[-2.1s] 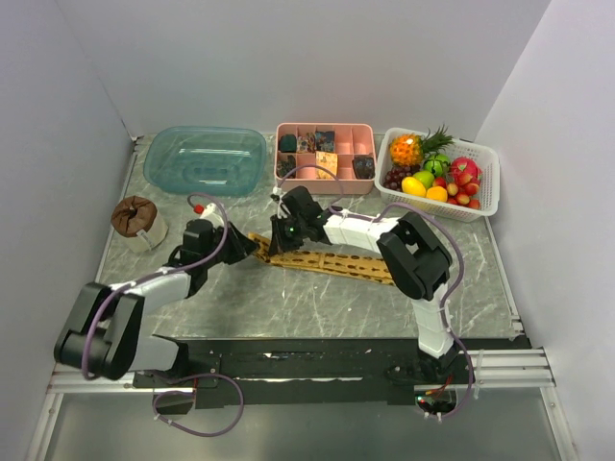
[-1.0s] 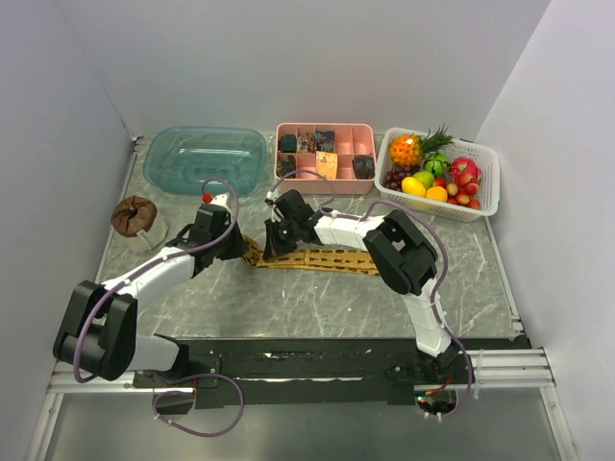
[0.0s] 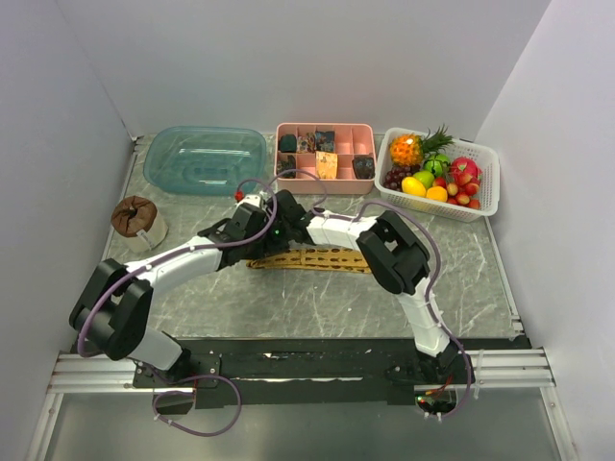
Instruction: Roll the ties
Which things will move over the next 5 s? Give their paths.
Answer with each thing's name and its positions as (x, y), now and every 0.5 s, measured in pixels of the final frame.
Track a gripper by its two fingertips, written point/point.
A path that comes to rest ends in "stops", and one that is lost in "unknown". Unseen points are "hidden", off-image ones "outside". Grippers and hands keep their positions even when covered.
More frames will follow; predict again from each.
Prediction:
robot's left gripper: (255, 250)/(259, 250) (254, 251)/(257, 251) (261, 252)/(269, 252) (267, 251)/(281, 252) (266, 247)/(286, 247) (238, 243)/(261, 237) (241, 259)/(261, 250) (249, 259)/(268, 250) (259, 258)/(270, 252) (262, 254)/(266, 252) (254, 246)/(259, 244)
robot's right gripper: (257, 258)/(257, 258) (263, 250)/(263, 250) (282, 248)/(282, 248) (285, 244)/(285, 244) (285, 246)/(285, 246) (279, 248)/(279, 248) (280, 250)/(280, 250) (282, 254)/(282, 254) (283, 254)/(283, 254) (280, 255)/(280, 255) (268, 255)/(268, 255)

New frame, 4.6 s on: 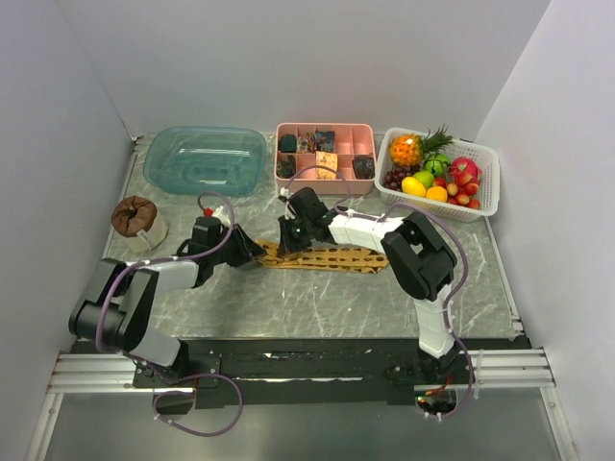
robot's left gripper: (261, 253)/(265, 251) (254, 246)/(259, 245) (260, 246)/(265, 246) (254, 247)/(259, 246) (262, 246)/(268, 246) (271, 248)/(290, 249) (282, 246)/(301, 246) (282, 247)/(301, 246) (260, 235)/(282, 231) (250, 251)/(271, 243) (263, 255)/(281, 248)
robot's right gripper: (279, 254)/(279, 254) (267, 256)/(267, 256) (266, 257)/(266, 257) (269, 250)/(269, 250) (281, 247)/(281, 247) (297, 242)/(297, 242) (301, 245)/(301, 245) (296, 240)/(296, 240) (287, 244)/(287, 244) (291, 248)/(291, 248) (295, 252)/(295, 252)

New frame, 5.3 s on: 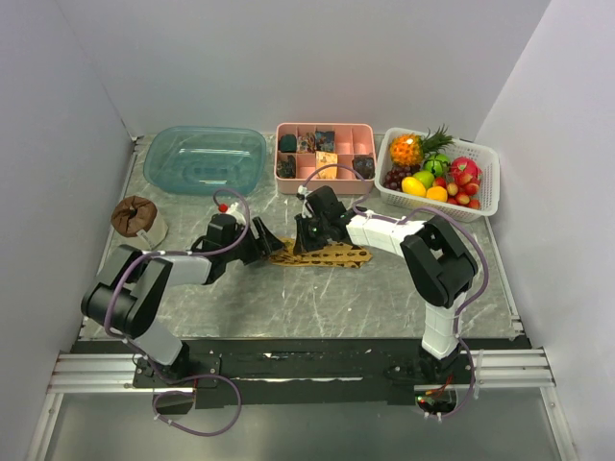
robot's left gripper: (269, 253)/(285, 246) (277, 254)/(285, 251) (274, 247)/(282, 245) (271, 243)/(280, 243) (275, 241)/(285, 243) (281, 241)/(292, 243) (279, 240)/(292, 243) (283, 239)/(304, 244) (291, 243)/(316, 248) (298, 246)/(322, 251) (295, 247)/(320, 251)
robot's right gripper: (295, 252)/(295, 252) (293, 252)/(293, 252) (287, 250)/(287, 250) (281, 250)/(281, 250) (284, 250)/(284, 250) (297, 253)/(297, 253) (300, 249)/(300, 249) (309, 249)/(309, 249) (316, 245)/(316, 245) (317, 240)/(317, 240) (312, 240)/(312, 240)

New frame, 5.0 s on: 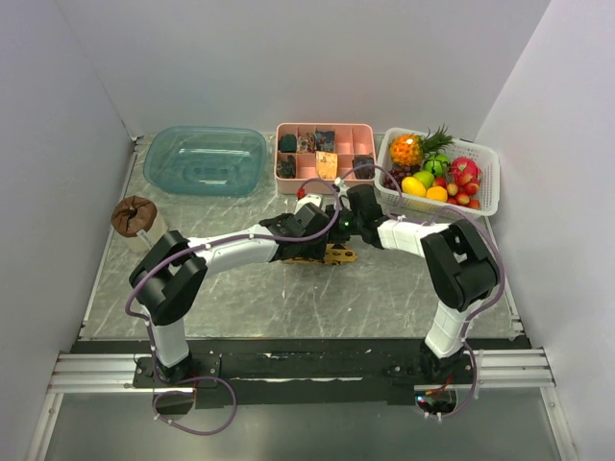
yellow patterned tie: (317, 253) (317, 253) (312, 253) (308, 253) (306, 254) stops
robot's left gripper: (295, 247)/(320, 251) (291, 246)/(318, 251) (275, 226)/(304, 225) (257, 255)/(283, 249) (267, 250)/(288, 243) (278, 249)/(290, 244) (283, 246)/(286, 244) (277, 241)/(282, 239) (275, 238)/(281, 238) (276, 239)/(283, 240) (280, 240)/(286, 241)
robot's right gripper: (312, 240)/(312, 240) (310, 240)/(310, 240) (303, 246)/(303, 246) (301, 246)/(301, 246) (300, 245)/(300, 245) (301, 245)/(301, 245) (298, 245)/(298, 245) (291, 244)/(291, 244) (289, 246)/(289, 246) (293, 243)/(293, 243) (297, 245)/(297, 245)

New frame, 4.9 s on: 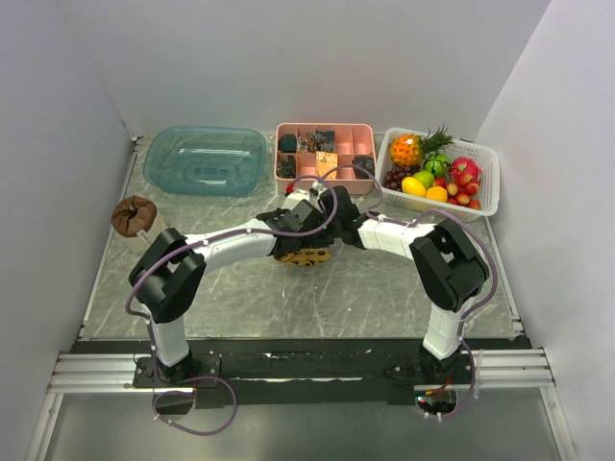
yellow patterned tie: (302, 251) (303, 251) (307, 250) (312, 249) stops
robot's left gripper: (278, 239)/(284, 241) (282, 241)/(288, 243) (285, 241)/(291, 242) (291, 241)/(297, 243) (294, 241)/(307, 246) (299, 242)/(319, 249) (315, 246)/(337, 254) (318, 246)/(341, 254) (308, 232)/(336, 239) (279, 238)/(294, 238) (295, 266)/(295, 266)
robot's right gripper: (299, 245)/(299, 245) (293, 249)/(293, 249) (297, 248)/(297, 248) (310, 245)/(310, 245) (318, 245)/(318, 245) (325, 245)/(325, 245) (334, 243)/(334, 243) (334, 242)/(334, 242) (333, 239)/(333, 239) (330, 221)/(330, 221) (313, 236)/(313, 236)

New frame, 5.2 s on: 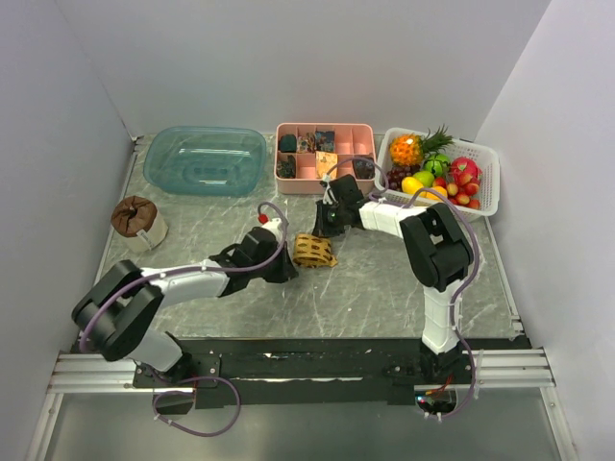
yellow patterned tie: (314, 251) (314, 252) (313, 256) (313, 256) (313, 256) (313, 256) (313, 257) (314, 259) stops
robot's left gripper: (298, 274)/(298, 274) (296, 277)/(296, 277) (273, 273)/(293, 272) (266, 254)/(286, 249) (285, 250)/(299, 244) (290, 249)/(303, 244) (300, 253)/(311, 249) (304, 258)/(314, 254) (307, 260)/(314, 256) stops
robot's right gripper: (313, 237)/(313, 237) (314, 239)/(314, 239) (317, 245)/(317, 245) (331, 226)/(331, 226) (342, 238)/(342, 238) (336, 254)/(336, 254) (334, 261)/(334, 261) (330, 266)/(330, 266) (328, 266)/(328, 266) (327, 266)/(327, 266) (330, 241)/(353, 240)

